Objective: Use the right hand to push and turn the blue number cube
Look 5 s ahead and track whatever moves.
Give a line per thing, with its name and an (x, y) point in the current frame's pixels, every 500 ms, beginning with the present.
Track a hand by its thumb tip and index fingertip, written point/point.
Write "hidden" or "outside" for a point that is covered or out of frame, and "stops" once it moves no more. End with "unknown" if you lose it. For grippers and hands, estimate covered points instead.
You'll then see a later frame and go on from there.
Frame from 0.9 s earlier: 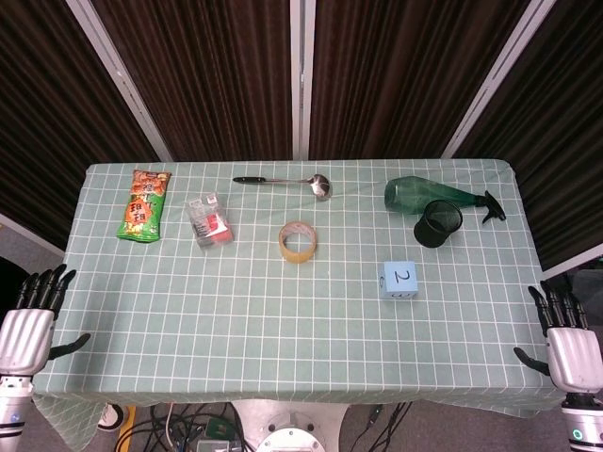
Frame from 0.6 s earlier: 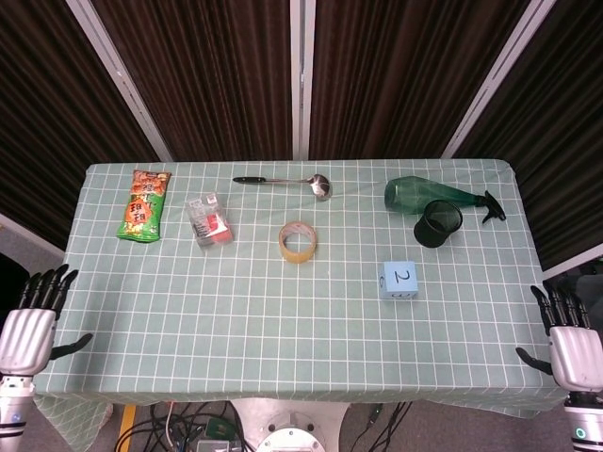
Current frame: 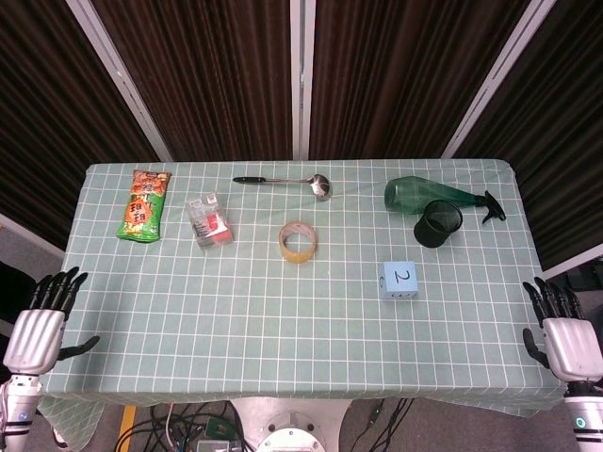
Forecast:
blue number cube: (398, 281) (398, 281) (398, 281) (397, 280) (395, 280) (385, 279) (369, 283) (364, 286) (362, 286) (361, 289) (364, 293)
left hand: (99, 338)/(87, 273) (105, 337)/(95, 273) (104, 335)/(94, 272) (102, 335)/(93, 272) (99, 335)/(90, 272) (96, 335)/(86, 271) (88, 336)/(76, 272) (87, 335)/(74, 271) (84, 336)/(70, 272) stops
right hand: (526, 330)/(525, 283) (508, 330)/(488, 278) (469, 310)/(449, 273) (439, 298)/(419, 264) (429, 299)/(408, 261) (414, 296)/(387, 259) (395, 296)/(367, 261) (388, 298)/(358, 265) (378, 300)/(347, 268) (374, 303)/(343, 273) (374, 305)/(344, 277)

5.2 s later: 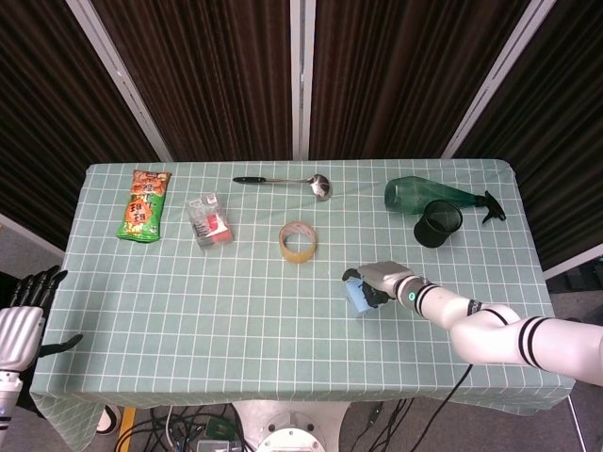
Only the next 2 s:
blue number cube: (366, 295) (368, 303) (371, 313) (373, 314) (376, 315)
right hand: (374, 305)/(344, 279) (376, 307)/(351, 294) (379, 319)/(354, 310) (380, 328)/(356, 319) (378, 325)/(352, 313)

